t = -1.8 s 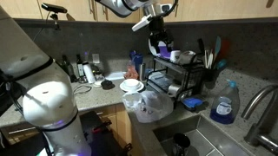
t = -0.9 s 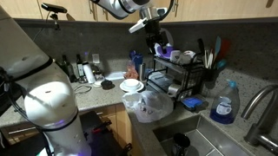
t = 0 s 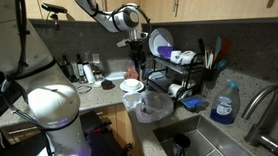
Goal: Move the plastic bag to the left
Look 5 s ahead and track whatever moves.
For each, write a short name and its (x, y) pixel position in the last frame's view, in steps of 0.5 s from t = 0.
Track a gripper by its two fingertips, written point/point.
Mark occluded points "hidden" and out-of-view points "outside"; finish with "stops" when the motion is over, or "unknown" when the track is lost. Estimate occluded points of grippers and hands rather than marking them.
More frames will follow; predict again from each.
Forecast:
white plastic bag: (150, 106) (150, 106) (150, 106) (150, 106) (150, 106) (150, 106) (151, 106) (150, 104) (149, 99) (149, 94) (151, 85)
gripper: (143, 69)/(137, 67) (142, 77)/(137, 74) (141, 86)/(136, 82) (133, 90)/(129, 86) (131, 93)/(127, 88) (133, 99)/(128, 94) (134, 99)/(132, 97) (132, 89)/(132, 89) (131, 79)/(131, 79) (139, 69)/(139, 69) (148, 59)/(147, 59)

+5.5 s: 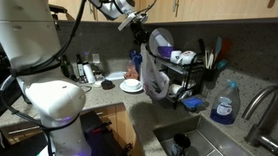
white plastic bag: (153, 77) (145, 73) (146, 70) (139, 67) (125, 65) (116, 64) (106, 68) (97, 72) (90, 76) (88, 78) (88, 79)
gripper: (146, 50)/(146, 50) (142, 43)/(142, 44) (141, 41)/(141, 41) (135, 39)/(134, 40) (118, 37)/(118, 37) (116, 36)/(115, 36) (111, 37)/(110, 37) (95, 44)/(95, 45) (85, 51)/(85, 51) (80, 54)/(80, 54) (78, 55)/(78, 55)

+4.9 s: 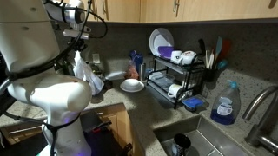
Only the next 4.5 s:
white plastic bag: (88, 79) (85, 78) (82, 77) (83, 78) (81, 86) stops
gripper: (78, 55)/(78, 55) (75, 54)/(75, 53) (74, 52)/(74, 52) (75, 53)/(74, 53) (80, 53)/(72, 52) (97, 53)/(85, 53) (108, 54)/(97, 56) (116, 58)/(106, 61) (122, 64)/(114, 65) (127, 71)/(119, 70)

